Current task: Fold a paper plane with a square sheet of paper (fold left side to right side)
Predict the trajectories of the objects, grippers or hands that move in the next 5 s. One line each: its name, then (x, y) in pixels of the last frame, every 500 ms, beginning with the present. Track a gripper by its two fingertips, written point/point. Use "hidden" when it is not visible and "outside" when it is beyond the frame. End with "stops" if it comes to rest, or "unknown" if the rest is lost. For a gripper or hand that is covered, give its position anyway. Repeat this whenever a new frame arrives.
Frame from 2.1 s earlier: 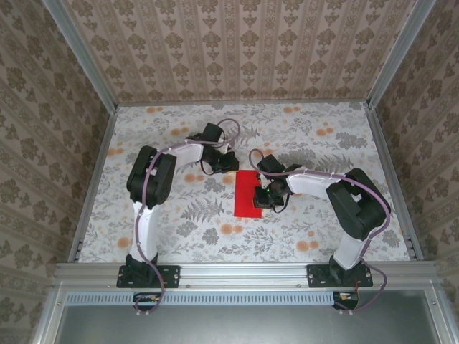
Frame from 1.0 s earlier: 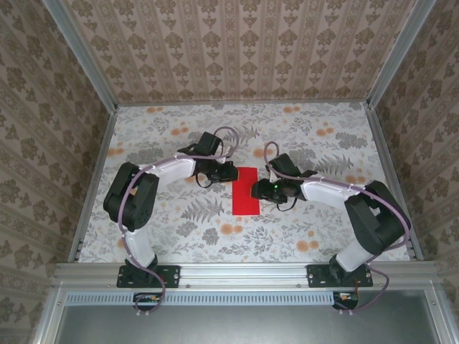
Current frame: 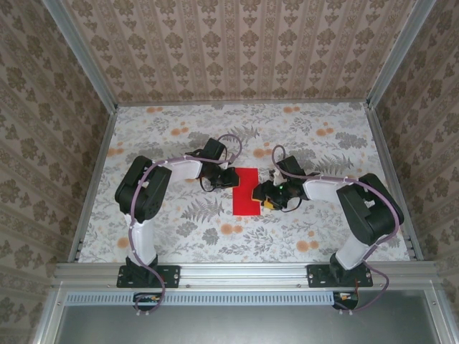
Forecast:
robot's left gripper: (236, 186)/(238, 185) (237, 186)/(238, 185) (237, 186)/(238, 185) (234, 183)/(241, 183) (232, 186)/(247, 195) (246, 202)/(261, 220) (244, 197)/(257, 213) (249, 202)/(252, 205) (246, 203)/(246, 203) (245, 198)/(245, 198) (243, 199)/(243, 199)
robot's right gripper: (252, 199)/(261, 204) (250, 199)/(259, 205) (247, 192)/(256, 198) (248, 185)/(256, 190) (247, 177)/(252, 181) (248, 178)/(252, 182) (248, 179)/(253, 183) (249, 180)/(254, 185) (250, 176)/(257, 182) (265, 184)/(270, 186) (254, 210)/(255, 210)

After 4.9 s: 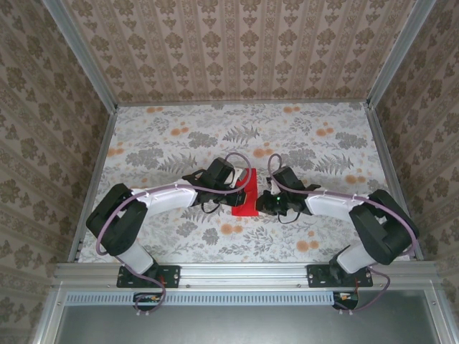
robot's right gripper: (256, 208)/(257, 208) (253, 212)/(254, 212) (253, 212)/(254, 212) (253, 212)/(254, 212) (253, 212)/(254, 213) (253, 212)/(254, 213) (253, 212)/(254, 213) (253, 212)/(254, 213) (253, 212)/(254, 213) (256, 210)/(257, 210) (243, 191)/(244, 192)

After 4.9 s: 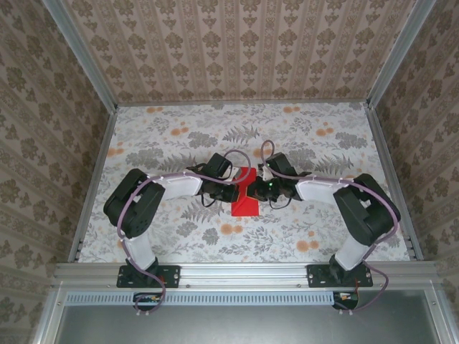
robot's left gripper: (236, 198)/(236, 198) (236, 198)/(236, 198) (236, 198)/(236, 198) (236, 197)/(237, 198) (239, 197)/(241, 197) (243, 211)/(245, 211) (241, 212)/(242, 212) (239, 213)/(240, 213) (234, 217)/(234, 217) (232, 215)/(233, 215) (232, 213)/(233, 213)

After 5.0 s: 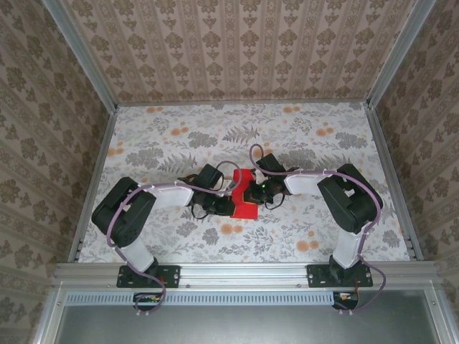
robot's left gripper: (232, 212)/(233, 213) (232, 213)/(233, 213) (232, 213)/(233, 213) (232, 213)/(233, 213) (232, 212)/(233, 213) (233, 211)/(234, 211) (234, 210)/(235, 211) (234, 210)/(235, 211) (234, 210)/(235, 211) (242, 202)/(242, 203) (243, 209)/(244, 209)
robot's right gripper: (245, 200)/(245, 201) (245, 203)/(245, 203) (238, 205)/(239, 205) (240, 208)/(240, 208) (244, 206)/(244, 206) (253, 201)/(253, 201) (261, 197)/(262, 198) (270, 192)/(271, 192) (255, 199)/(256, 199) stops

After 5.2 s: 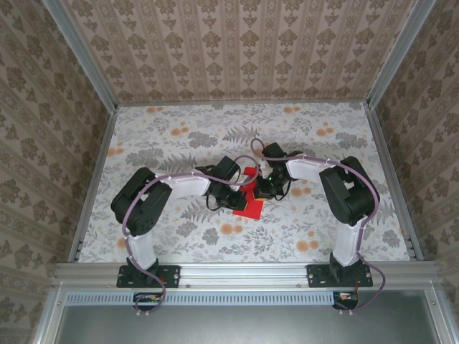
red folded paper: (252, 193) (253, 193) (253, 193) (253, 193) (253, 193) (252, 193) (249, 189) (245, 172) (241, 154) (238, 146) (236, 150)
robot's left gripper: (243, 209)/(243, 209) (237, 209)/(237, 209) (225, 210)/(226, 210) (231, 192)/(240, 192) (243, 191)/(245, 191) (241, 189)/(242, 189) (236, 188)/(241, 188) (209, 172)/(226, 169) (217, 154)/(225, 150) (230, 149)/(233, 147) (230, 149)/(231, 149)
robot's right gripper: (256, 199)/(256, 199) (256, 200)/(256, 200) (256, 199)/(256, 199) (265, 183)/(276, 186) (264, 189)/(277, 193) (255, 190)/(266, 196) (250, 193)/(254, 195) (257, 170)/(258, 171) (249, 145)/(249, 145) (243, 149)/(243, 149) (244, 152)/(245, 151)

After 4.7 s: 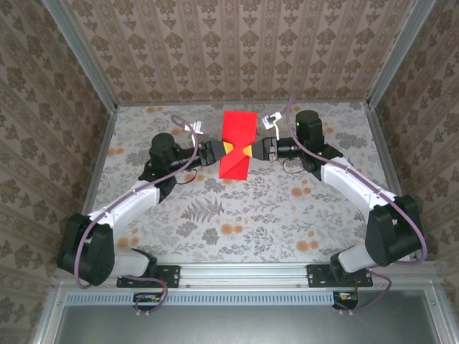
red folded paper: (237, 146) (235, 152) (228, 166) (221, 182) (226, 187) (234, 193) stops
robot's left gripper: (230, 149)/(232, 147) (229, 151)/(229, 151) (226, 170)/(226, 170) (221, 179)/(221, 179) (232, 189)/(232, 189) (238, 194)/(251, 197) (219, 180)/(235, 178) (213, 195)/(227, 190) (215, 197)/(229, 191) (218, 199)/(230, 193) (223, 198)/(227, 196)
robot's right gripper: (244, 151)/(244, 151) (247, 151)/(249, 151) (290, 154)/(308, 159) (309, 163)/(336, 170) (310, 165)/(337, 172) (302, 168)/(328, 175) (273, 175)/(288, 179) (241, 175)/(253, 177) (235, 174)/(246, 176) stops

